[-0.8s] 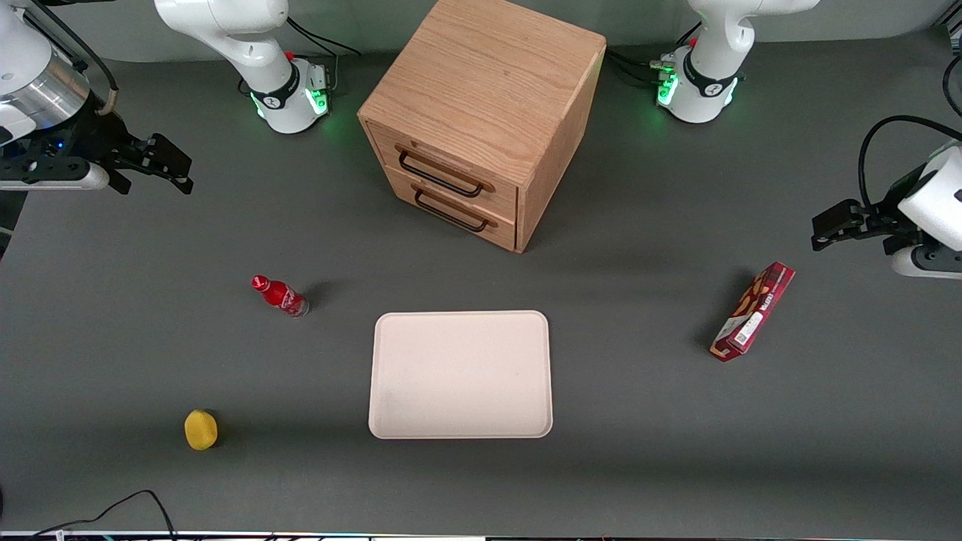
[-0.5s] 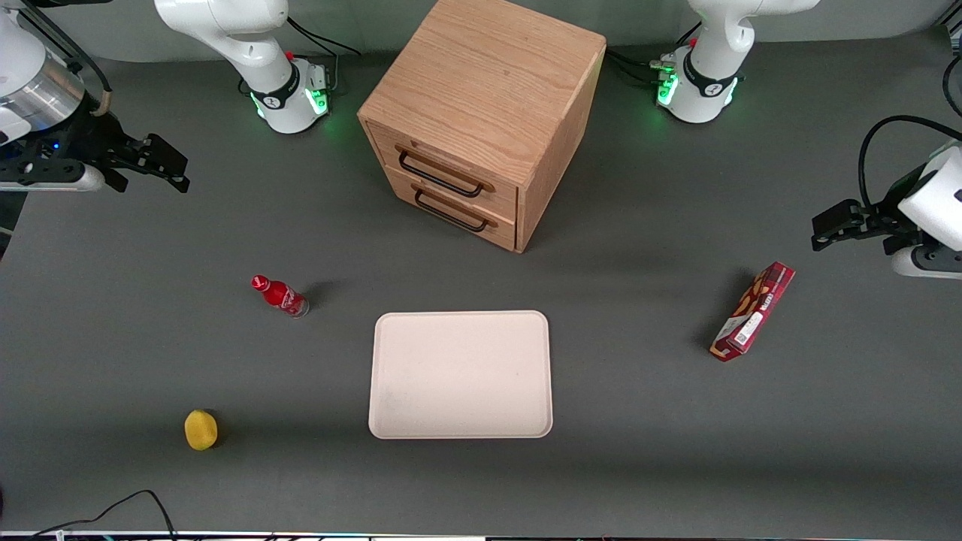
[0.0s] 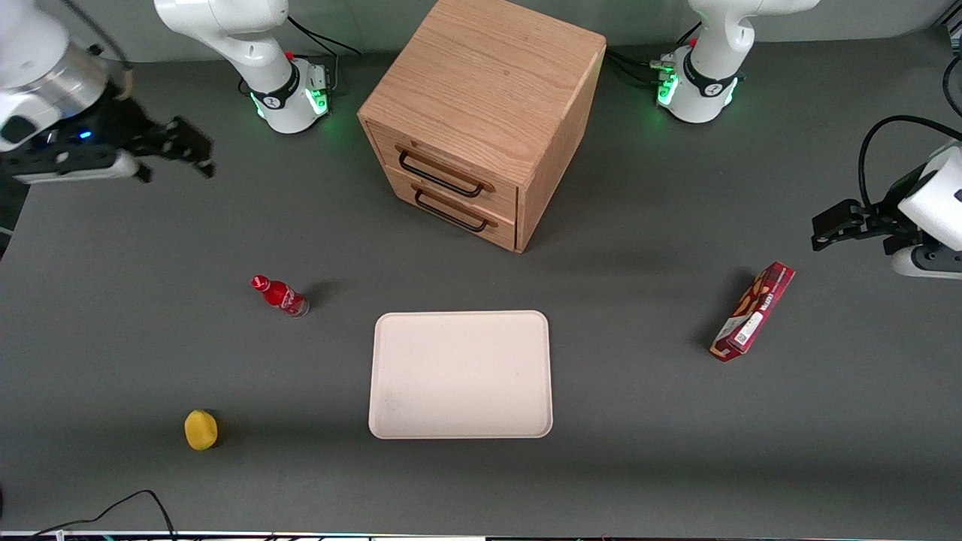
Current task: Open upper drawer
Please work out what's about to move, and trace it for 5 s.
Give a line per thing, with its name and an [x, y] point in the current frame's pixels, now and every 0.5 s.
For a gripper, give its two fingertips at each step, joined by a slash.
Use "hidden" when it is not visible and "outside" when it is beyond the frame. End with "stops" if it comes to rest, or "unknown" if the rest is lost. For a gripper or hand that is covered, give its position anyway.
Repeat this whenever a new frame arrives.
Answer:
upper wooden drawer with black handle: [469, 129] [469, 129] [469, 129] [469, 129] [469, 129] [469, 129] [463, 139] [453, 159] [442, 178] [429, 198] [418, 214]
gripper: [148, 180]/[206, 176] [288, 144]/[341, 118] [360, 169]/[386, 121] [396, 216]/[415, 171] [420, 212]/[438, 169] [423, 214]/[442, 172] [421, 221]/[441, 181] [406, 253]/[428, 214] [386, 280]/[409, 240] [367, 298]/[391, 259] [352, 319]/[376, 279]

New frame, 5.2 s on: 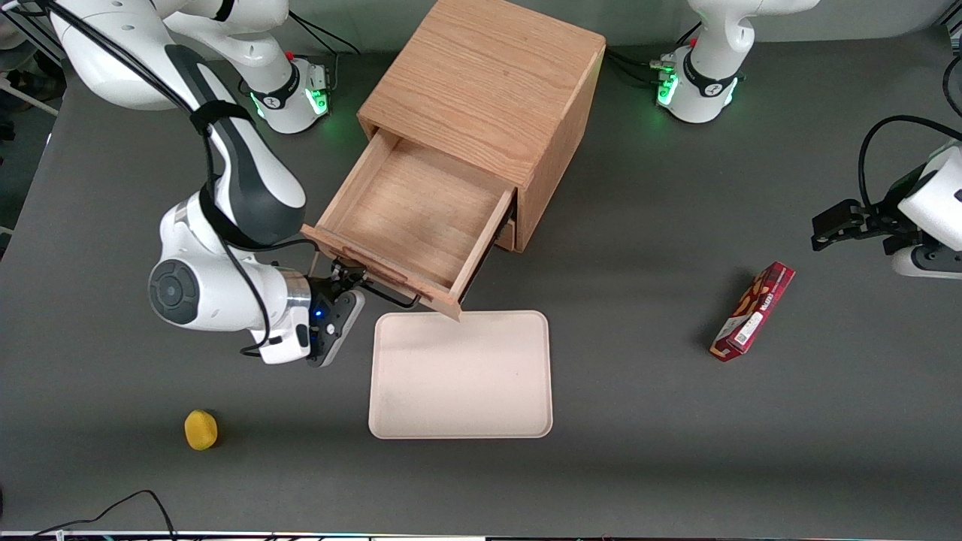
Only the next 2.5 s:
gripper: [345, 325]/[368, 284] [324, 331]/[347, 288] [294, 307]/[325, 259] [254, 231]/[313, 207] [127, 200]/[190, 202] [125, 186]/[179, 191]

